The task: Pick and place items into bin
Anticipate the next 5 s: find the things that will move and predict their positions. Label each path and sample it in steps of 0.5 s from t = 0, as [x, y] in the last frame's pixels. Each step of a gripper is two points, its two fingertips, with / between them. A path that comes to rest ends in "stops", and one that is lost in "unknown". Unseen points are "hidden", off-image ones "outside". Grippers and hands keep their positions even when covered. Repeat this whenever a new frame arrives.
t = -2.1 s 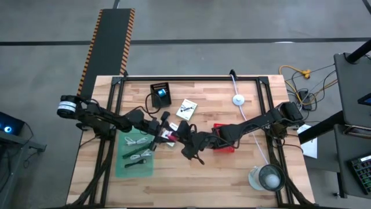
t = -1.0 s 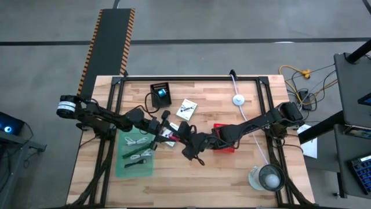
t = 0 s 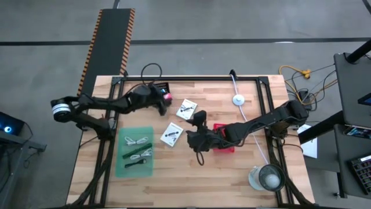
white product box: [172, 135] [172, 135] [172, 135] [172, 135] [172, 135] [172, 135] [172, 135] [172, 135] [172, 135] [175, 134] [185, 131]
robot's left gripper: [171, 93]/[173, 97] [163, 91]/[166, 95] [164, 90]/[170, 99] [160, 107]/[160, 112] [155, 115]/[155, 115] [149, 118]/[149, 118] stops
robot's right gripper: [186, 130]/[186, 120] [188, 129]/[188, 120] [188, 129]/[188, 120] [191, 129]/[191, 120] [190, 127]/[191, 119] [194, 126]/[194, 118] [182, 143]/[179, 135] [178, 146]/[174, 140] [176, 143]/[173, 139] [180, 141]/[178, 139] [180, 139]/[180, 139]

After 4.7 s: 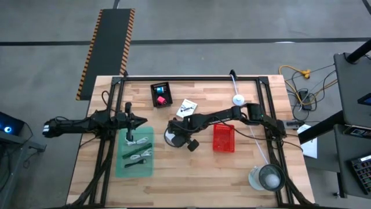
white product box: [176, 134] [191, 129] [207, 124] [220, 129] [229, 131] [230, 132] [230, 133] [229, 134] [226, 137] stops
robot's right gripper: [179, 140]/[179, 140] [179, 137]/[179, 137] [196, 127]/[196, 127] [211, 135]/[211, 135] [226, 140]/[226, 140] [232, 142]/[232, 142] [234, 144]/[234, 144] [231, 143]/[230, 142] [230, 135]/[226, 132] [234, 142]/[233, 140] [246, 136]/[246, 136]

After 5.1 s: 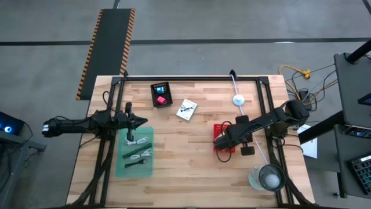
red plastic basket: [224, 138] [223, 138] [221, 138] [221, 138] [221, 138] [222, 138] [220, 136] [219, 133] stops
robot's right gripper: [248, 135]/[248, 135] [240, 135]/[240, 135] [235, 131]/[234, 131] [234, 138]/[232, 134] [237, 141]/[232, 133] [236, 140]/[232, 133] [232, 137]/[230, 135] [228, 136]/[228, 136] [228, 134]/[228, 134] [230, 140]/[229, 136] [234, 139]/[231, 130]

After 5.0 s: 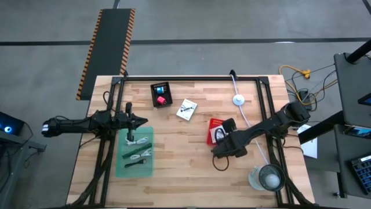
white product box: [221, 134] [220, 133] [220, 131] [217, 133] [215, 133] [214, 130] [214, 126] [214, 126] [214, 128] [212, 130] [211, 133]
red plastic basket: [219, 133] [218, 133] [217, 132] [215, 134] [213, 135] [212, 135] stops
robot's right gripper: [234, 139]/[231, 130] [232, 137]/[229, 130] [230, 135]/[228, 131] [228, 134]/[227, 132] [223, 133]/[222, 131] [222, 131]/[222, 129] [219, 131]/[220, 130] [217, 133]/[218, 132] [215, 139]/[215, 139] [210, 141]/[211, 141] [208, 142]/[212, 141]

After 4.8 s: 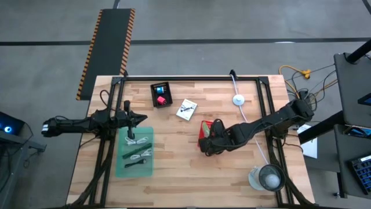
white product box: [187, 109] [187, 109] [187, 109] [187, 109] [187, 109] [187, 109] [187, 109] [187, 109] [188, 110] [189, 111] [189, 118]
robot's right gripper: [209, 141]/[211, 140] [206, 140]/[210, 138] [201, 144]/[201, 143] [209, 141]/[209, 141] [209, 139]/[209, 139] [202, 126]/[202, 124] [198, 116]/[197, 108] [195, 111]/[193, 105] [194, 112]/[192, 107] [197, 114]/[196, 110] [196, 120]/[194, 118]

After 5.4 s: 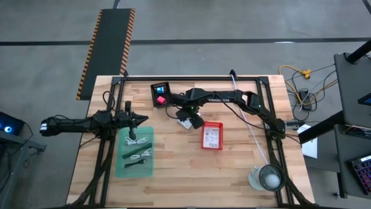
white product box: [189, 118] [190, 118] [190, 118] [190, 118] [190, 116] [205, 119] [216, 127] [217, 128] [214, 130] stops
robot's right gripper: [191, 121]/[188, 115] [191, 124]/[187, 117] [193, 125]/[187, 118] [192, 123]/[188, 118] [192, 121]/[188, 116] [205, 127]/[200, 121] [219, 137]/[213, 132] [223, 133]/[216, 130] [219, 137]/[212, 134] [220, 137]/[210, 133] [222, 137]/[210, 133]

